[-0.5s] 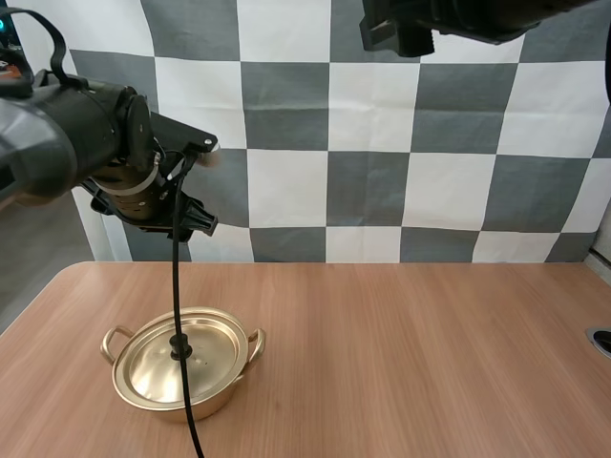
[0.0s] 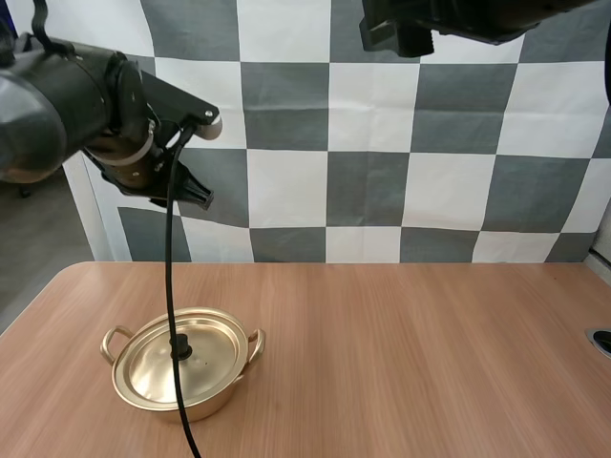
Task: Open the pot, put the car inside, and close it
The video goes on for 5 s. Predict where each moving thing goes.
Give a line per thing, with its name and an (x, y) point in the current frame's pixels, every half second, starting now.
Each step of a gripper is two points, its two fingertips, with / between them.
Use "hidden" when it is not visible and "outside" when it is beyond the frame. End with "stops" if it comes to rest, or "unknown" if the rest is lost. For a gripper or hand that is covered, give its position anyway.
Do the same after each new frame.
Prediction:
robot's left gripper: (146, 181)/(179, 198) (100, 47)/(100, 47) outside outside outside (5, 73)/(5, 73) (150, 209)/(150, 209) (181, 323)/(181, 323) stops
robot's right gripper: (354, 66)/(415, 57) (355, 63)/(418, 53) (394, 55)/(424, 46) (480, 46)/(480, 46) (511, 121)/(512, 121) (474, 197)/(474, 197) (455, 248)/(455, 248) (448, 262)/(448, 262) (446, 287)/(446, 287) (443, 336)/(443, 336) (442, 339)/(442, 339)

